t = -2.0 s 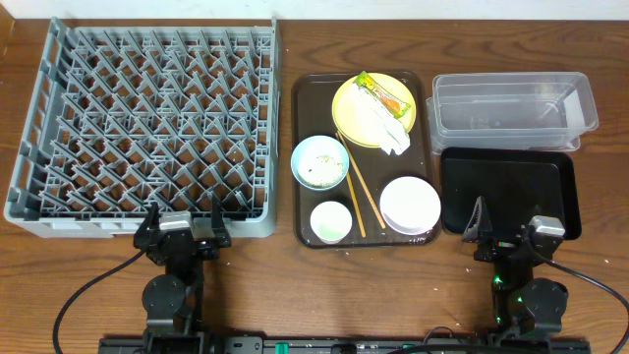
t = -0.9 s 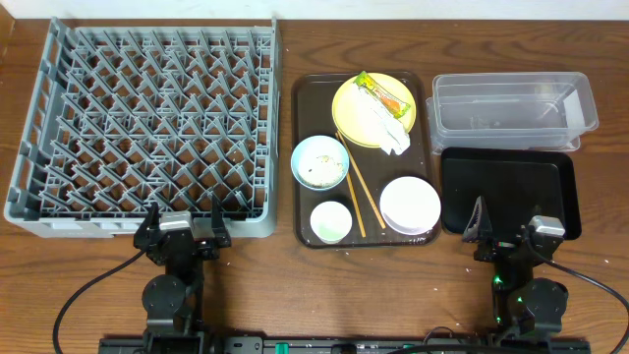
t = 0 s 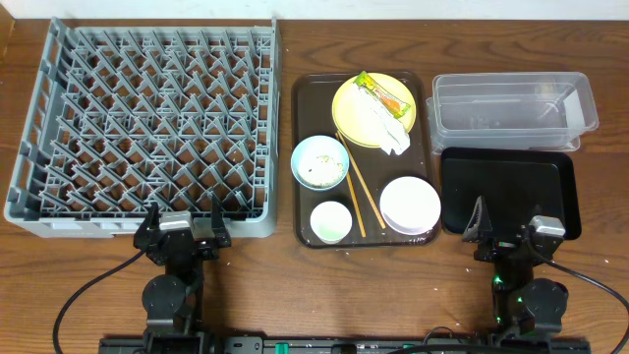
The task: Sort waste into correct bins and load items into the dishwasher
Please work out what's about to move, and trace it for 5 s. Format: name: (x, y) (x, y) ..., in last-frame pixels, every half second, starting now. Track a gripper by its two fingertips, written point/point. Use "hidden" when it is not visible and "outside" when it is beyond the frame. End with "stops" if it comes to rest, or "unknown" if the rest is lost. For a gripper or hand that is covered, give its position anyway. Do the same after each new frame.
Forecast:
white crumpled napkin: (383, 123) (383, 123) (383, 123) (383, 123) (383, 123) (383, 123) (383, 123) (383, 124) (393, 119) (438, 88) (475, 98)
green and orange snack wrapper: (382, 95) (382, 95) (382, 95) (382, 95) (382, 95) (382, 95) (382, 95) hidden (398, 98) (458, 73) (496, 105)
robot's right gripper: (482, 197)/(534, 206) (482, 197)/(534, 205) (461, 197)/(517, 188) (449, 137)/(504, 111) (402, 88)/(444, 55) (363, 86)/(396, 55) (356, 117)/(385, 89) (361, 113)/(384, 93) (377, 114)/(377, 114) (511, 28)/(511, 28) (524, 103)/(524, 103)

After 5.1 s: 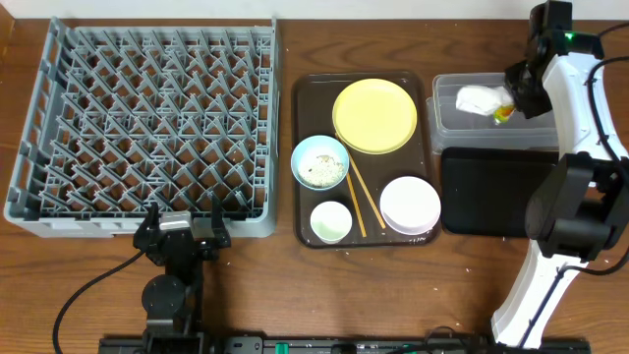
white crumpled napkin: (483, 99) (487, 114) stops
green and orange snack wrapper: (504, 111) (519, 134) stops
light blue bowl: (319, 162) (319, 162) (319, 162) (319, 162) (319, 162) (319, 162) (319, 162) (324, 164) (334, 169) (341, 170) (344, 168)
rice food scraps: (322, 169) (322, 169) (322, 169) (322, 169) (322, 169) (322, 169) (322, 169) (326, 171) (336, 176) (343, 177) (346, 174)
wooden chopstick: (350, 185) (350, 185) (350, 185) (350, 185) (350, 185) (350, 185) (350, 185) (355, 184) (365, 183) (370, 182) (371, 181)
wooden chopstick: (361, 180) (361, 180) (361, 180) (361, 180) (361, 180) (361, 180) (361, 180) (363, 180) (368, 178) (373, 177) (374, 176)
robot's right gripper: (523, 98)/(526, 104) (518, 37)/(559, 71) (398, 102)/(441, 103) (353, 114)/(391, 110) (318, 124)/(352, 117) (297, 130)/(328, 128) (291, 145)/(319, 145) (293, 154)/(313, 154) (307, 167)/(315, 166) (319, 177)/(319, 177) (319, 176)/(319, 176)

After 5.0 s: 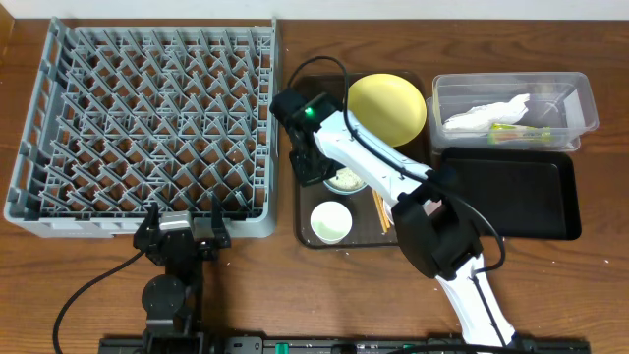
light blue bowl: (344, 168) (365, 149) (420, 135) (484, 144) (503, 170) (498, 183) (495, 181) (505, 178) (507, 181) (510, 184) (475, 178)
rice food scraps: (346, 174) (367, 156) (423, 143) (489, 156) (509, 187) (501, 208) (494, 213) stops
robot's right gripper: (319, 176)/(319, 176) (327, 156)/(327, 156) (400, 138)/(400, 138) (472, 138)/(472, 138) (491, 168)/(491, 168) (495, 179)/(495, 179) (495, 174)/(495, 174) (517, 169)/(517, 169) (525, 168)/(525, 168) (526, 171)/(526, 171) (512, 144)/(512, 144)

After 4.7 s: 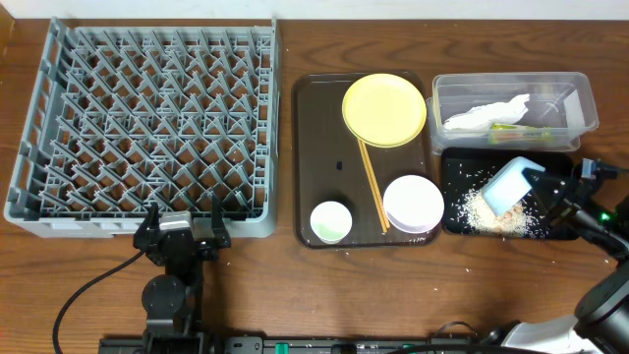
light blue bowl: (511, 186) (451, 173) (391, 160) (347, 156) (340, 164) stops
white cup: (331, 221) (331, 221) (331, 221) (331, 221) (331, 221) (331, 221) (331, 222) (331, 222) (331, 220) (357, 137) (354, 99)
robot's left gripper: (157, 203)/(212, 198) (157, 203)/(212, 198) (157, 203)/(212, 198) (157, 203)/(212, 198) (157, 203)/(212, 198) (158, 203)/(212, 198) (157, 203)/(212, 198) (157, 203)/(212, 198) (159, 208)/(210, 197) (185, 176)/(225, 160) (269, 142)/(274, 113)
robot's right gripper: (522, 172)/(522, 172) (475, 117)/(475, 117) (345, 132)/(345, 132) (318, 168)/(318, 168) (312, 181)/(324, 175) (322, 156)/(346, 147) (338, 214)/(357, 208) (346, 222)/(348, 221) (348, 217)/(348, 217) (382, 120)/(382, 120) (378, 100)/(378, 100)

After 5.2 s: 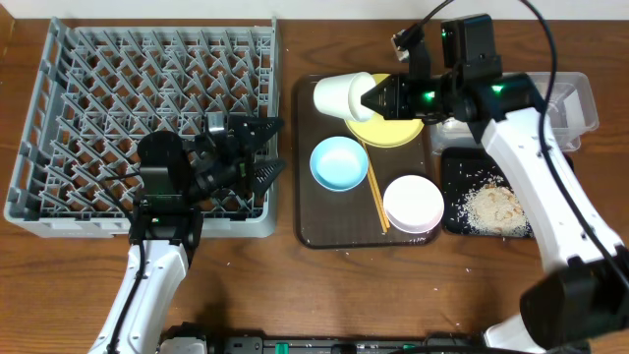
white cup: (345, 96) (313, 115) (289, 147) (289, 158) (287, 160) (287, 160) (287, 160) (278, 156) (257, 145) (236, 134) (229, 148)
robot's left gripper: (283, 156)/(282, 121) (292, 167)/(292, 136) (294, 170)/(296, 147) (285, 171)/(285, 149) (282, 170)/(281, 149) (282, 169)/(281, 150) (281, 166)/(281, 152) (279, 160)/(279, 148) (247, 145)/(244, 132) (219, 110)/(217, 94) (203, 151)/(222, 129)
robot's right gripper: (362, 99)/(362, 99) (323, 119)/(323, 119) (293, 148)/(293, 148) (296, 160)/(296, 160) (293, 162)/(293, 162) (292, 162)/(292, 162) (291, 164)/(291, 164) (290, 163)/(289, 164) (320, 140)/(339, 148) (344, 124)/(389, 111) (350, 122)/(398, 109)

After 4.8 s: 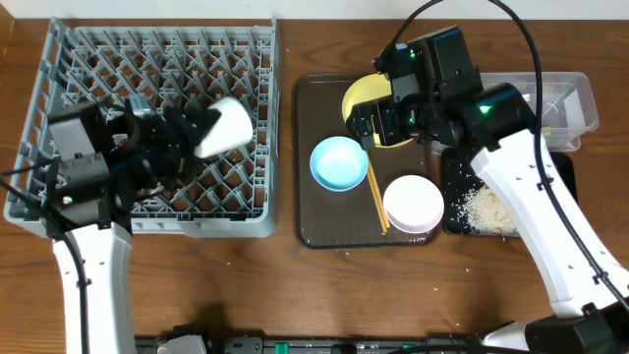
white cup: (223, 128) (238, 178) (237, 192) (241, 199) (244, 201) (244, 201) (244, 201) hidden hidden hidden (244, 201)
robot's left gripper: (210, 139)/(217, 115) (212, 182)/(241, 165) (219, 193)/(248, 180) (217, 196)/(252, 181) (211, 187)/(253, 170) (264, 152)/(310, 146) (306, 154)/(346, 150) (309, 160)/(347, 158) (312, 157)/(344, 158) (320, 161)/(334, 162) (324, 161)/(326, 161)
robot's right gripper: (349, 123)/(396, 109) (351, 124)/(399, 110) (353, 129)/(401, 115) (353, 129)/(400, 115) (355, 125)/(402, 111) (393, 113)/(443, 108) (396, 115)/(447, 110) (396, 116)/(447, 111) (396, 116)/(447, 111) (397, 117)/(448, 112) (399, 105)/(451, 100)

